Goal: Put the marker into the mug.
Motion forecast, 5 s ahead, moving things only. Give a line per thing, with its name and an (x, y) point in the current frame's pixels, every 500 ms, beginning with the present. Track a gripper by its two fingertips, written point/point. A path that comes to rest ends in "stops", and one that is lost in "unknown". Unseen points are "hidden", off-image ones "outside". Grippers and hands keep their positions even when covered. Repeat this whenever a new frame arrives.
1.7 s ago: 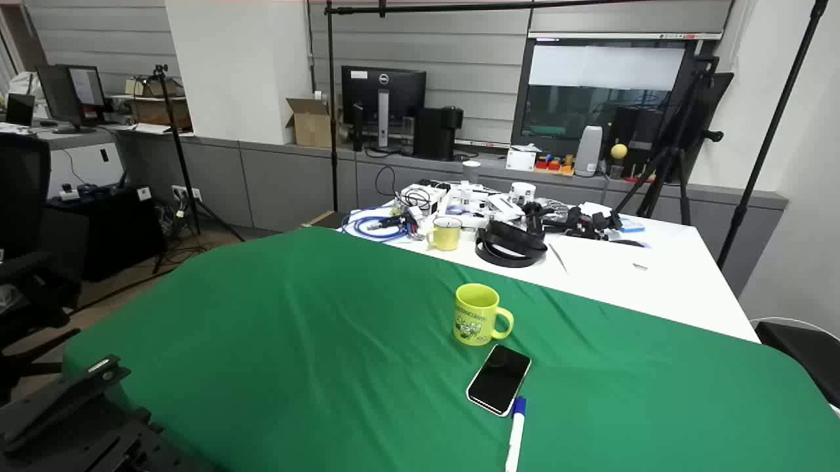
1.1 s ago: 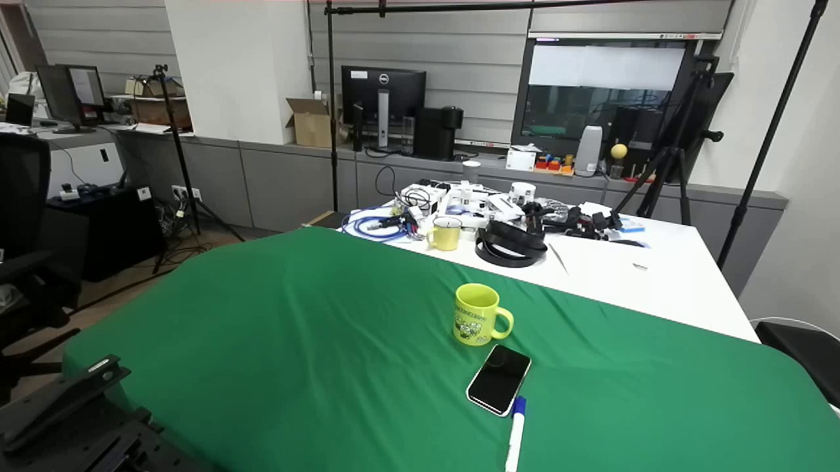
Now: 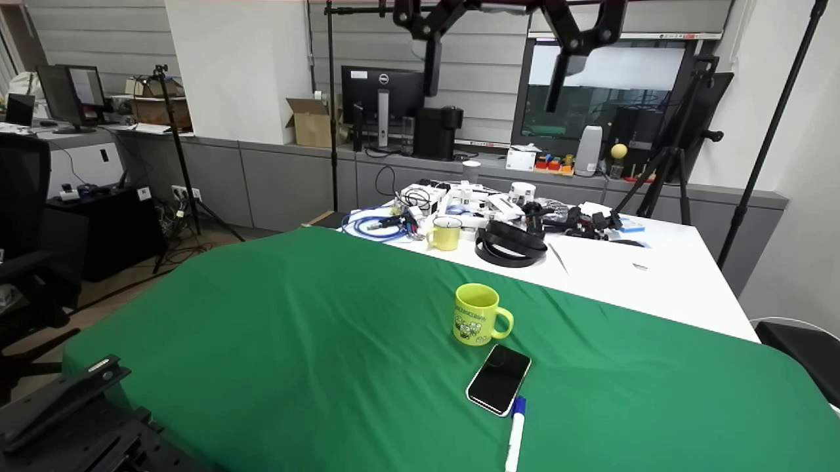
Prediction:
gripper: (548, 107)/(439, 94) (553, 107)/(444, 95) (595, 176)/(503, 170) (597, 228)/(514, 220) (600, 270)/(521, 263) (584, 371)/(514, 358) (585, 383)/(516, 369) (567, 421)/(501, 404) (548, 448)/(485, 429) (537, 467)/(489, 451) outside/(510, 468)

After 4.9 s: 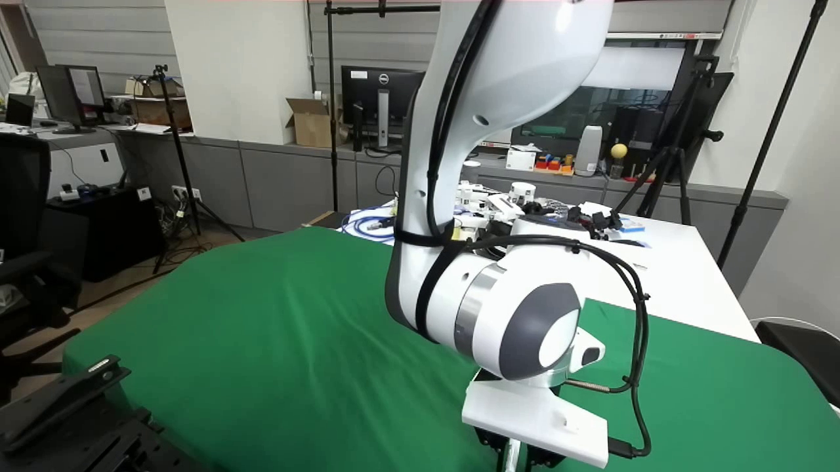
white marker with blue cap: (516, 437) (530, 437) (542, 439) (545, 460) (524, 425) (521, 411) (517, 390) (503, 325) (496, 274) (492, 246) (491, 241)
gripper: outside/(503, 464) outside/(522, 468) outside/(529, 466) outside (510, 431)/(503, 416) (507, 415)/(502, 401) (503, 405)/(499, 392) (490, 329)/(487, 319) (489, 275)/(485, 265) (485, 239)/(482, 229) (484, 240)/(481, 230)

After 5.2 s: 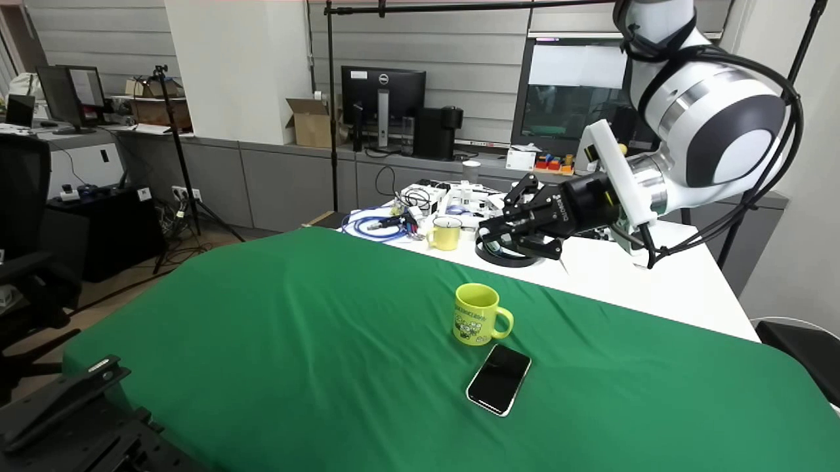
white marker with blue cap: (491, 241) (487, 240) (482, 244) (477, 260) (476, 269) (484, 274) (486, 274) (484, 275) (481, 279) (477, 290) (473, 300)
gripper: (484, 241)/(481, 231) (480, 224)/(477, 214) (473, 242)/(472, 233) (465, 257)/(464, 249) (465, 266)/(464, 258) (476, 266)/(476, 258) (478, 263)/(478, 256) (476, 264)/(477, 257) (474, 268)/(475, 261) (474, 272)/(475, 262) (497, 254)/(497, 219)

